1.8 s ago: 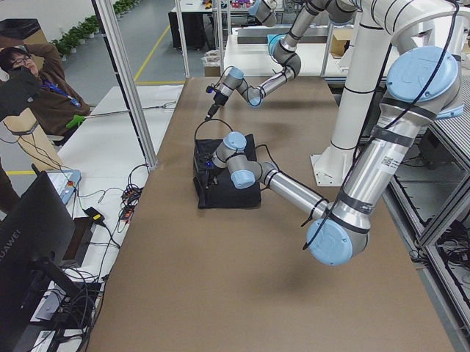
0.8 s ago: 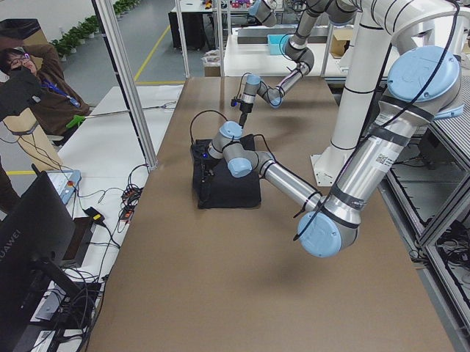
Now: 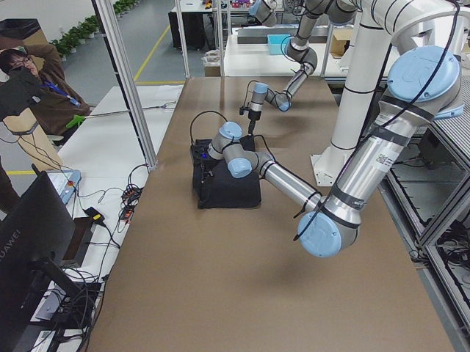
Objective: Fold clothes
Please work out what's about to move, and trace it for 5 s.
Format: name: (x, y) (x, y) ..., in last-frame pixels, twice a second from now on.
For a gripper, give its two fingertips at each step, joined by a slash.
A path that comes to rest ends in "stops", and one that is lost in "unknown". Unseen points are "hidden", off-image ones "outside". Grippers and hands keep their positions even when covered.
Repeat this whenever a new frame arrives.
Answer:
black garment: (227, 173) (227, 173) (232, 173) (240, 172) (249, 171) (255, 169) stops
left gripper: (202, 184)/(203, 178) (202, 184)/(203, 178) (202, 184)/(203, 178) (202, 183)/(203, 178) (201, 182)/(202, 177) (205, 184)/(206, 180) (222, 195)/(223, 191) (239, 206)/(240, 201) (247, 210)/(248, 206) (246, 207)/(247, 204) (244, 204)/(245, 201)
right gripper: (248, 137)/(250, 136) (250, 137)/(251, 136) (262, 133)/(264, 132) (275, 133)/(277, 132) (283, 136)/(286, 134) (285, 137)/(288, 135) (270, 134)/(273, 132) (255, 130)/(258, 129) (246, 128)/(248, 127) stops

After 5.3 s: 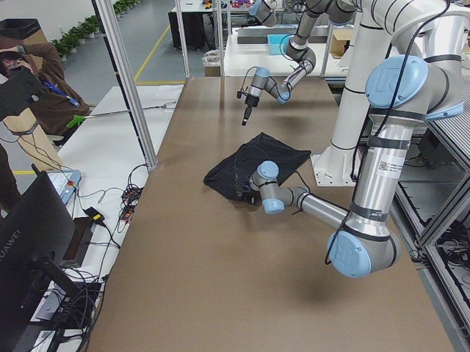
black garment: (255, 167) (248, 168) (241, 168) (235, 169) stops
left gripper: (243, 202)/(244, 199) (224, 195)/(225, 193) (205, 189)/(206, 187) (186, 182)/(186, 180) (175, 184)/(176, 180) (171, 188)/(172, 184) (173, 193)/(174, 188) (174, 195)/(175, 191) (174, 197)/(175, 193) (175, 196)/(176, 193) (178, 194)/(179, 192)
right gripper: (242, 126)/(245, 125) (243, 127)/(245, 125) (243, 127)/(245, 126) (244, 128)/(246, 126) (230, 132)/(234, 132) (217, 140)/(221, 140) (209, 147)/(213, 148) (210, 152)/(213, 152) (209, 153)/(213, 154) (208, 150)/(210, 151) (205, 145)/(207, 146)

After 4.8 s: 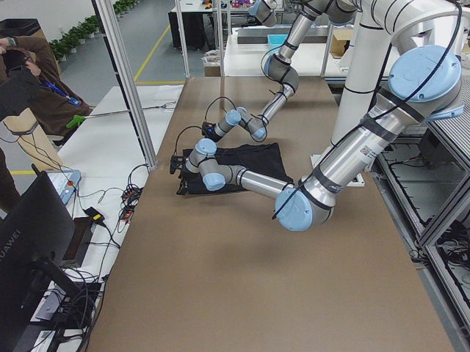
left gripper: (177, 194)/(178, 193) (179, 192)/(180, 190) (181, 190)/(182, 188) (182, 190)/(182, 187) (182, 189)/(183, 187) (182, 189)/(183, 187) (182, 188)/(183, 186) (182, 187)/(183, 185) (183, 186)/(183, 183) stops
right gripper: (206, 147)/(207, 147) (205, 142)/(206, 143) (204, 138)/(206, 138) (210, 142)/(213, 143) (216, 147)/(221, 148) (220, 149)/(225, 150) (224, 150)/(228, 151) (223, 148)/(226, 149) (222, 143)/(225, 144) (221, 138)/(224, 139) (228, 141)/(231, 141)

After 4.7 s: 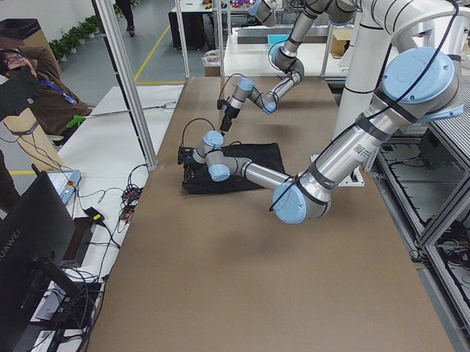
right gripper: (220, 136)/(223, 136) (235, 145)/(238, 144) (245, 149)/(248, 149) (246, 147)/(248, 146) (247, 144)/(249, 143) (253, 144)/(256, 144) (263, 146)/(265, 145) (270, 147)/(273, 147) stops

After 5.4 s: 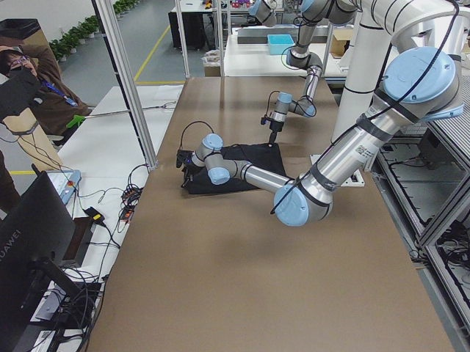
left gripper: (181, 188)/(183, 186) (181, 186)/(183, 184) (181, 185)/(183, 182) (181, 183)/(183, 180) (215, 183)/(216, 179) (252, 183)/(251, 179) (280, 186)/(279, 181) (289, 191)/(288, 186) (292, 192)/(292, 188) (290, 190)/(290, 187) (291, 177)/(291, 175)

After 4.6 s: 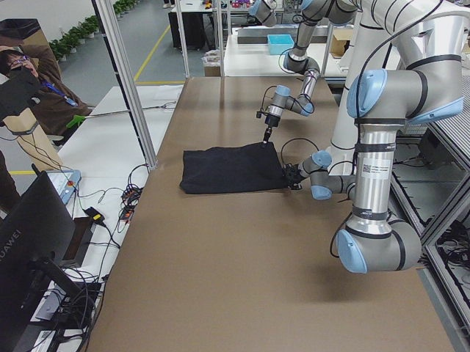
black garment: (234, 169) (240, 166) (245, 164) (249, 163) (252, 162) (246, 162) (239, 163) (234, 161) (230, 160) (228, 158) (226, 158)
left gripper: (289, 189)/(289, 187) (292, 174)/(292, 172) (292, 163)/(292, 161) (291, 161)/(291, 159) (287, 159)/(287, 157) (274, 162)/(274, 160) (253, 167)/(253, 165) (245, 170)/(245, 168) (239, 173)/(239, 171) (236, 175)/(236, 171) (228, 175)/(228, 170)
right gripper: (263, 147)/(264, 146) (273, 138)/(274, 138) (279, 132)/(280, 131) (278, 128)/(280, 127) (275, 126)/(276, 125) (258, 129)/(259, 129) (235, 138)/(237, 138) (229, 138)/(231, 138) (224, 138)/(226, 138) (221, 137)/(224, 137) (216, 133)/(221, 133)

